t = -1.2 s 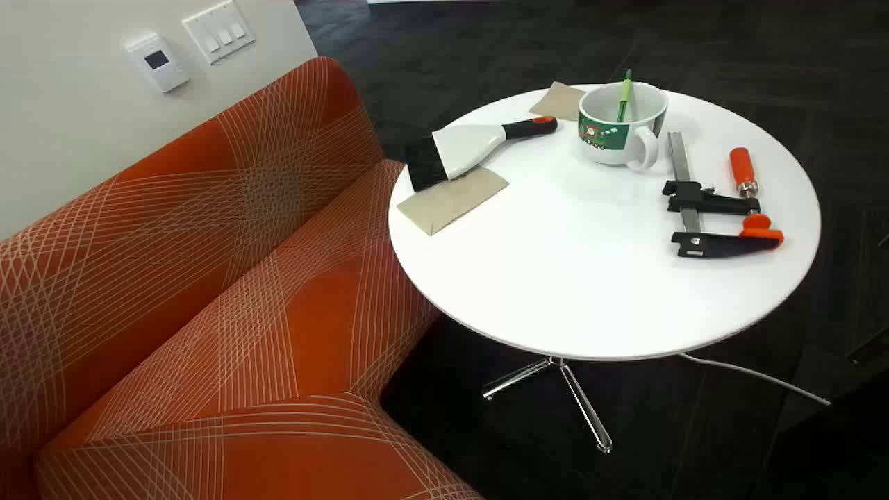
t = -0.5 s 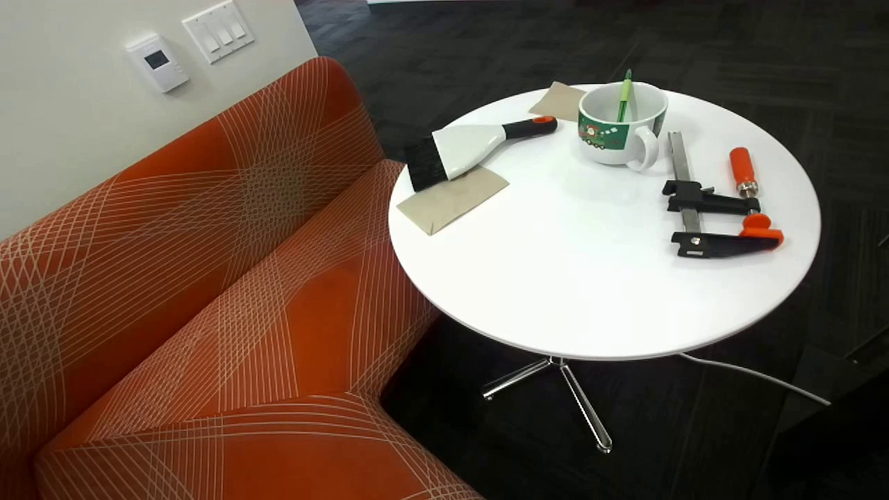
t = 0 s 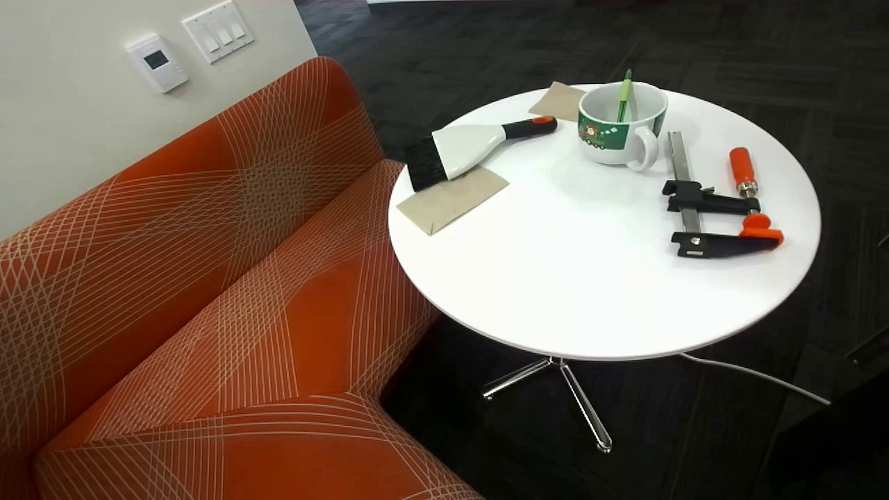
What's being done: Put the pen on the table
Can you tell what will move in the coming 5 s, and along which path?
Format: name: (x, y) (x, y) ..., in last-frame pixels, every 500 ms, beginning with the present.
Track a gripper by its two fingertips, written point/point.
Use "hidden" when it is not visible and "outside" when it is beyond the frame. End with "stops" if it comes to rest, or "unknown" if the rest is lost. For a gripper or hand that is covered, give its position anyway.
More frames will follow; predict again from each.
green pen: (624, 104) (624, 104) (624, 104) (624, 104) (624, 104) (624, 104) (624, 104) (624, 104) (622, 103) (621, 99) (656, 48)
gripper: outside outside outside outside (703, 28)/(625, 54) (664, 72)/(603, 85) (637, 91)/(608, 97) (634, 105)/(604, 112) (618, 112)/(611, 114) (622, 86)/(615, 88) (654, 26)/(646, 29)

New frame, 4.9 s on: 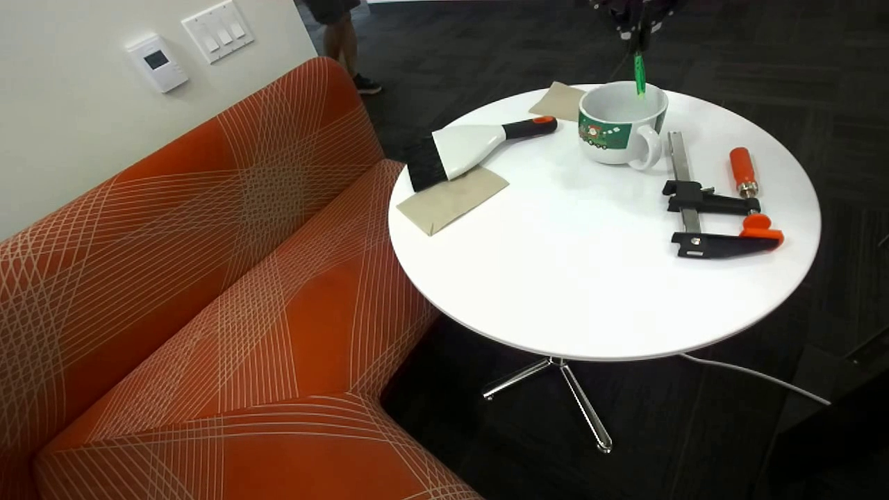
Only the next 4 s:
green pen: (639, 62) (698, 14) (711, 31) (702, 50) (689, 59) (680, 76) (678, 97) (678, 111) (678, 111)
gripper: (640, 45)/(632, 48) outside (703, 14)/(696, 19) (695, 35)/(688, 40) (680, 46)/(674, 50) (671, 66)/(666, 70) (673, 88)/(668, 91) (681, 74)/(655, 92) (692, 28)/(647, 58)

